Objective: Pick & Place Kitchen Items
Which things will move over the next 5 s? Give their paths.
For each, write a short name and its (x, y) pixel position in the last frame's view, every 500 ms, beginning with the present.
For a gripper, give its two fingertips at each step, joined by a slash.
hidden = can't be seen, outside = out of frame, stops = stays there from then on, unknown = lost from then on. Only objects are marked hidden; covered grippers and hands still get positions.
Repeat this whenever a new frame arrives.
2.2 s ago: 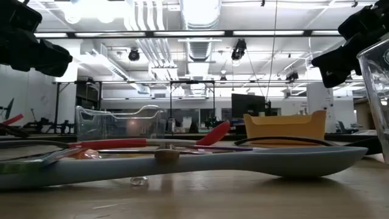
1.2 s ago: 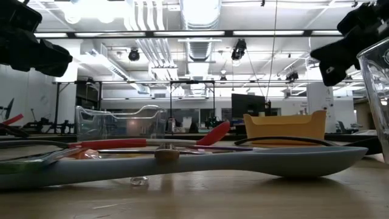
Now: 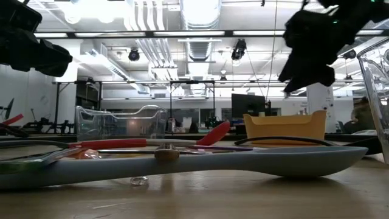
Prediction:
black serving utensil: (313, 144) (313, 144) (313, 144) (313, 144) (305, 135) (301, 122) (307, 95) (316, 60) (325, 26) (337, 18) (351, 29)
robot's right gripper: (277, 82)/(283, 93) (277, 114)/(286, 118) (281, 136)/(291, 136) (285, 150)/(292, 149) (283, 142)/(286, 142) (290, 129)/(292, 130) (286, 103)/(288, 104) (287, 63)/(288, 67) (302, 22)/(303, 30) outside/(365, 8) outside

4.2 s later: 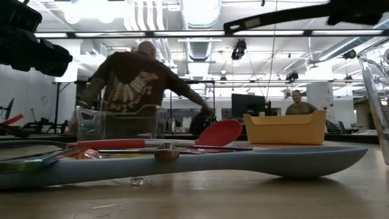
black serving utensil: (328, 12) (343, 22) (357, 33) (366, 36) (368, 55) (367, 69) stops
robot's right gripper: (332, 12)/(332, 22) outside outside outside outside outside outside outside/(263, 2) (224, 21)/(216, 42) (215, 66)/(208, 83) (197, 94)/(188, 107)

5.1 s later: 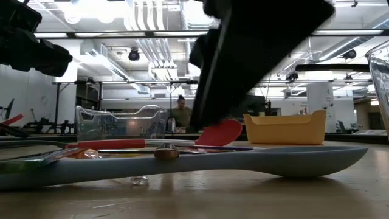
gray silicone spoon: (182, 165) (182, 162) (181, 159) (198, 102) (209, 82) (209, 115) (213, 142) (218, 151) stops
copper metal utensil: (167, 150) (174, 149) (181, 147) (190, 114) (194, 105) (193, 124) (193, 138) (194, 144) stops
iridescent metal utensil: (40, 160) (51, 158) (61, 157) (97, 115) (110, 110) (107, 131) (110, 142) (114, 143) stops
clear plastic utensil: (120, 171) (122, 170) (124, 169) (124, 169) (124, 169) (119, 170) (123, 169) (130, 167) stops
robot's right gripper: (202, 122)/(192, 128) (209, 188)/(199, 178) (217, 178)/(214, 176) (232, 113)/(229, 113) (228, 74)/(225, 76) (239, 132)/(236, 130) (238, 164)/(235, 161) (247, 146)/(237, 142) (172, 70)/(184, 79) (183, 121)/(200, 125) (180, 137)/(202, 139)

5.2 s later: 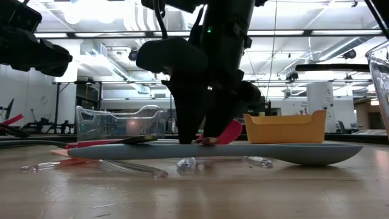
gray silicone spoon: (218, 151) (225, 150) stops
copper metal utensil: (194, 144) (194, 144) (194, 144) (194, 144) (191, 136) (188, 124) (185, 111) (194, 92) (228, 68) (264, 82) (278, 104)
iridescent metal utensil: (114, 143) (122, 142) stops
clear plastic utensil: (130, 167) (136, 165) (139, 164) (141, 165) stops
robot's right gripper: (181, 148)/(202, 148) (187, 148)/(195, 148) (190, 146)/(191, 146) (185, 147)/(198, 147) (188, 156)/(198, 155) (191, 153)/(194, 153) (189, 117)/(192, 119) (203, 101)/(206, 103) (234, 61)/(236, 62) (268, 88)/(270, 87) (277, 108)/(280, 107)

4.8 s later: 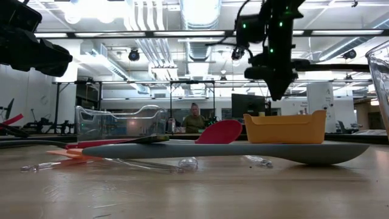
copper metal utensil: (275, 98) (281, 112) hidden hidden hidden hidden hidden hidden hidden hidden hidden
thin purple utensil: hidden hidden hidden hidden hidden hidden hidden hidden hidden (219, 119) (230, 99)
robot's right gripper: (272, 101)/(275, 100) (279, 117)/(282, 115) (284, 118)/(285, 118) (234, 87)/(237, 87) (198, 85)/(199, 88) (202, 138)/(201, 135) (204, 153)/(203, 149) (207, 157)/(206, 155) (207, 156)/(206, 155) (199, 131)/(199, 130) (199, 88)/(200, 88)

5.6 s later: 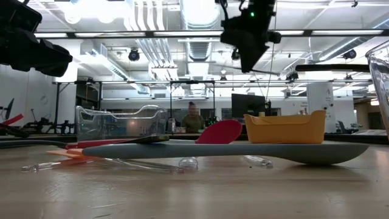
thin purple utensil: (247, 69) (269, 96) (280, 113) (271, 121) stops
robot's right gripper: (242, 73)/(244, 73) (268, 100)/(270, 98) (283, 117)/(284, 116) (284, 121)/(287, 118) (274, 114)/(277, 111) (234, 84)/(236, 83) (166, 48)/(172, 55) (112, 86)/(129, 96) (98, 135)/(115, 135) (100, 140)/(113, 140) (109, 161)/(124, 159)

